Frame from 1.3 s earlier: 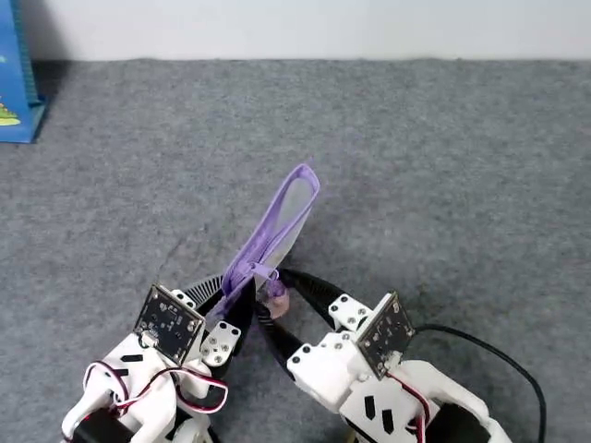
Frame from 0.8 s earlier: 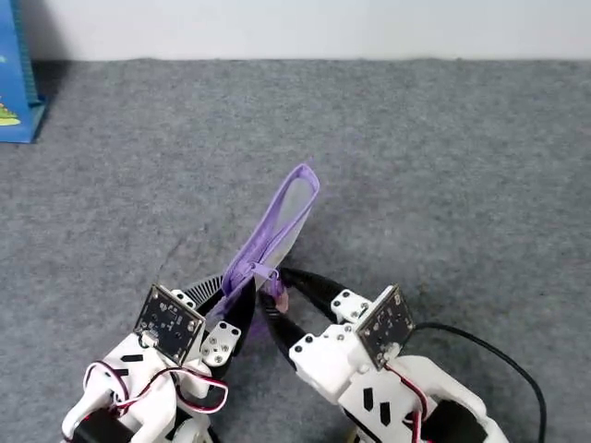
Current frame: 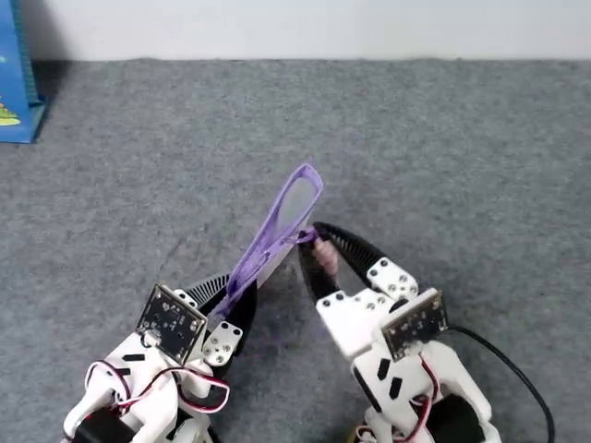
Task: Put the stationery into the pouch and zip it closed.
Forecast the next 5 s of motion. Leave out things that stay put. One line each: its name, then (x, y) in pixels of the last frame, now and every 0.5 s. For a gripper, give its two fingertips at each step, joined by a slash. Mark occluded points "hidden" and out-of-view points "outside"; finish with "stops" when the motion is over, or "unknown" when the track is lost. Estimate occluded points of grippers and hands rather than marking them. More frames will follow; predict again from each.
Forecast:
purple-trimmed translucent zipper pouch: (268, 246) (272, 243) (287, 230) (294, 241) (266, 235) (231, 237) (198, 252) (164, 269) stops
left gripper: (244, 272)/(256, 278) (246, 272)/(257, 278) (246, 273)/(254, 277) (226, 271)/(256, 280) (167, 252)/(230, 259) (124, 248)/(200, 251) (135, 249)/(181, 251) (157, 251)/(164, 251) (182, 268)/(189, 269) (168, 278)/(175, 278) (163, 297)/(171, 298)
right gripper: (302, 232)/(314, 223) (340, 171)/(355, 164) (375, 141)/(387, 136) (350, 159)/(380, 147) (290, 182)/(320, 164) (293, 218)/(322, 198) (318, 237)/(337, 226) (344, 253)/(351, 252) (352, 274)/(358, 273) (353, 297)/(360, 295) (356, 326)/(364, 324)

